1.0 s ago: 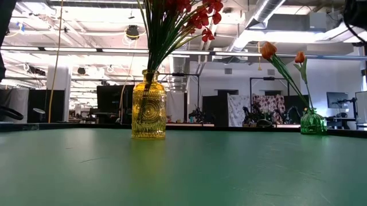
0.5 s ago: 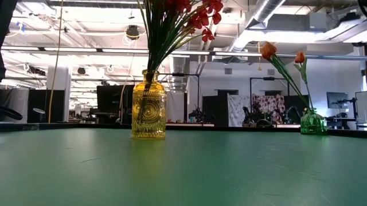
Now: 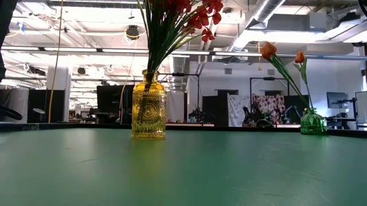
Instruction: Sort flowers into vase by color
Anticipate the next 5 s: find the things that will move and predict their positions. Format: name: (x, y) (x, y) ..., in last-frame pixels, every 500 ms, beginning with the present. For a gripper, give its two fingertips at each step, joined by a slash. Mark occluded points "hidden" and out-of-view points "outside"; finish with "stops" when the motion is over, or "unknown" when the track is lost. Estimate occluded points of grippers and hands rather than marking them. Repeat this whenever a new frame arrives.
robot's left gripper: outside outside outside outside outside outside outside outside outside outside (101, 12)/(101, 5)
robot's right gripper: outside outside outside outside outside outside outside outside outside (248, 10)/(248, 10) (252, 20)/(252, 20)

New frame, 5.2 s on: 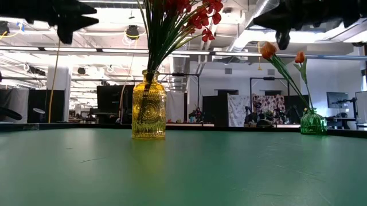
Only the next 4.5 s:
robot's left gripper: (99, 20)/(98, 13) (105, 40)/(103, 31) (105, 57)/(104, 49) (105, 63)/(104, 56) (103, 75)/(103, 70) (105, 73)/(104, 71) (104, 78)/(103, 76) stops
robot's right gripper: (254, 21)/(254, 21) (264, 37)/(264, 37) (277, 49)/(277, 49) (285, 60)/(284, 60) (285, 63)/(284, 64) stops

